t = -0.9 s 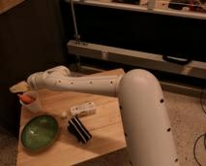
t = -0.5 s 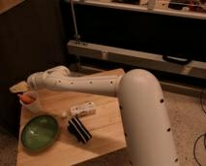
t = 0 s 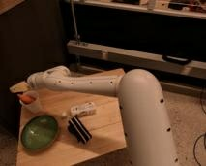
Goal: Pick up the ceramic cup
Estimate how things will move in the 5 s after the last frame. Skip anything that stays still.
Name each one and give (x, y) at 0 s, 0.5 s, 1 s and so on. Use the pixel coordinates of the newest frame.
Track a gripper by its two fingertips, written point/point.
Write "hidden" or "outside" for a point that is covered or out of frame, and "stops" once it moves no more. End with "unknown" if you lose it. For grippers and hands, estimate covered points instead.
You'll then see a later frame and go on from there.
translucent white cup: (31, 102) (31, 102) (31, 102) (31, 102) (31, 102) (31, 102) (31, 102) (31, 102) (31, 102) (30, 99) (25, 91)
orange toy carrot: (26, 99) (26, 99) (26, 99) (26, 99) (26, 99) (26, 99) (26, 99) (26, 99) (25, 99) (30, 99) (29, 92)
robot's right gripper: (30, 78)/(10, 90) (30, 78)/(10, 90) (30, 78)/(10, 90) (35, 77)/(12, 89) (46, 80)/(23, 91) (50, 82)/(29, 92) (52, 84)/(32, 93) (48, 88)/(29, 96) (44, 92)/(29, 99) (38, 96)/(35, 97) (31, 86)/(30, 87)

